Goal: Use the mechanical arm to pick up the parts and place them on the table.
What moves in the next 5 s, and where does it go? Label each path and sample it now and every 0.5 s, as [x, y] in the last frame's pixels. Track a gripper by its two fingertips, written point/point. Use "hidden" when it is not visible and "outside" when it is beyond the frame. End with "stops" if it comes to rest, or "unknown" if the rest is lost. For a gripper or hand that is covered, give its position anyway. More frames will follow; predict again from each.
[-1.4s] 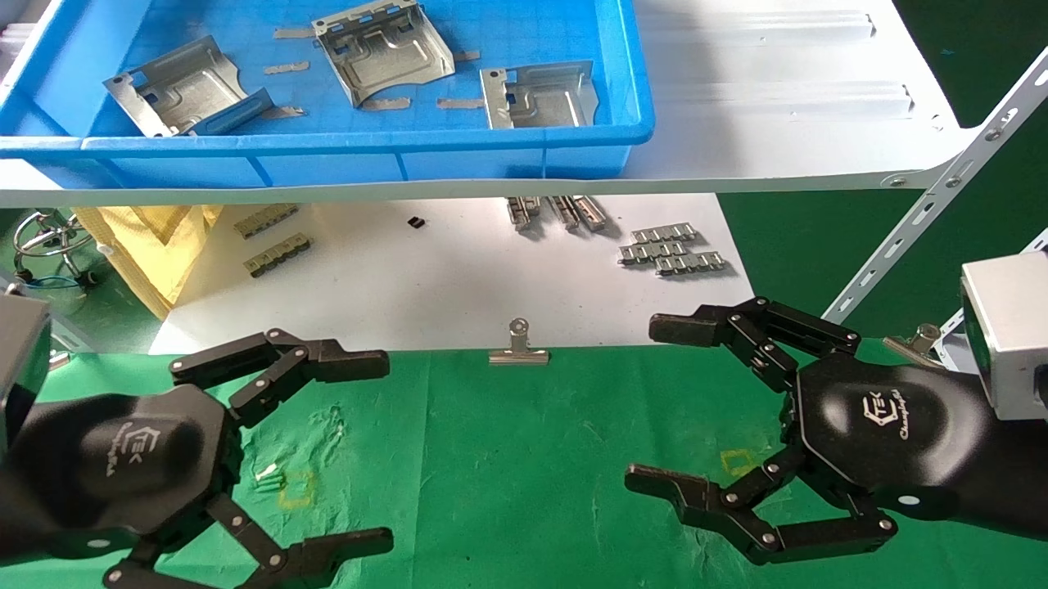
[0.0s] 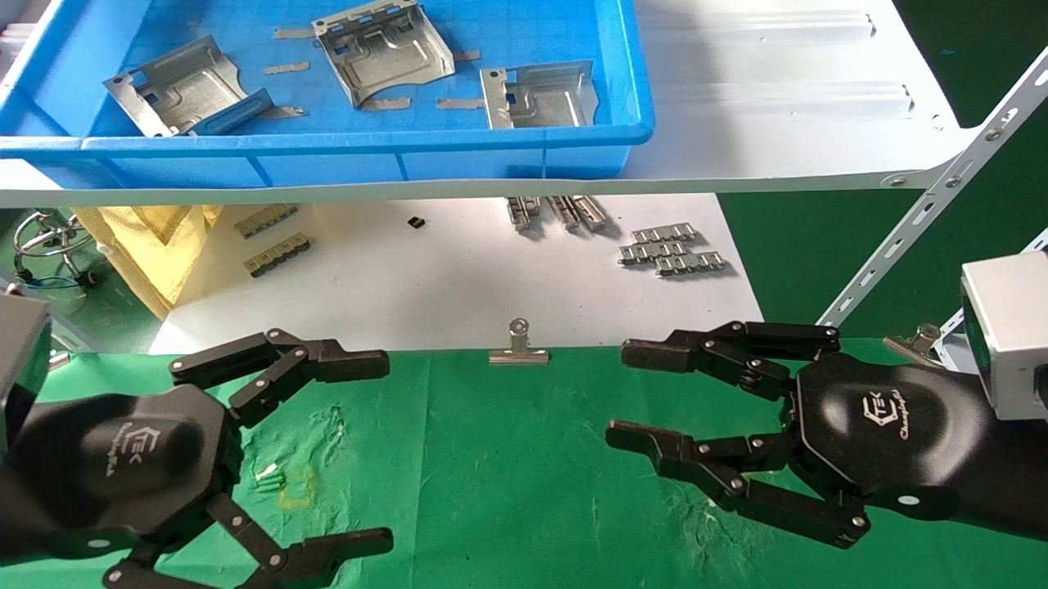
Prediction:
stamped silver metal bracket: [385, 52] [385, 52] [385, 52] [385, 52] [385, 52] [385, 52] [388, 52] [380, 2] [424, 59] [385, 252] [302, 435]
robot's left gripper: [352, 551]/[358, 405] [354, 551]/[360, 403] [410, 274]/[387, 165] outside [416, 34]/outside [391, 42]/[348, 1] [374, 33]/[353, 13] outside [458, 31]/[456, 19] [422, 165]/[422, 152] [329, 375]/[332, 366]
robot's right gripper: [571, 442]/[584, 356] [566, 410]/[571, 380] [567, 398]/[568, 391] [567, 398]/[568, 391] [567, 398]/[568, 391] [566, 407]/[570, 383] [569, 437]/[581, 359] [581, 467]/[599, 340] [586, 477]/[605, 335] stops

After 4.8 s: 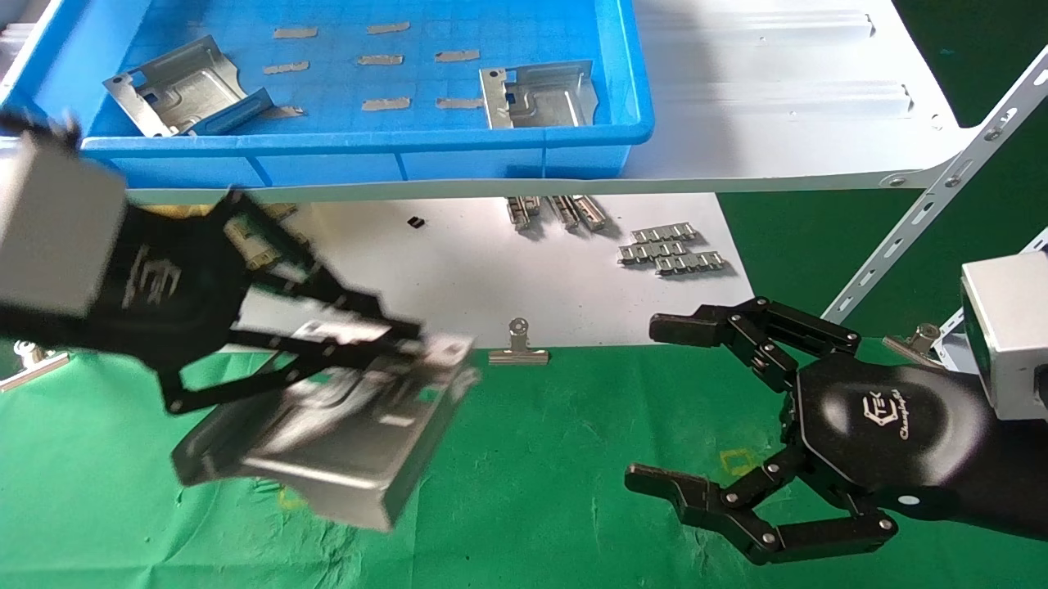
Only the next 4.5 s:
stamped silver metal bracket: [327, 422] [291, 447] [285, 471] [279, 496] [288, 501] [296, 506] stops
robot's left gripper: [365, 331]/[367, 320] [309, 402]/[310, 394] [295, 443]/[297, 436] [292, 475]/[294, 467] [315, 485]/[317, 458] [350, 484]/[342, 422] [352, 499]/[344, 409] [362, 510]/[358, 402] [365, 524]/[365, 401] [359, 543]/[363, 404]

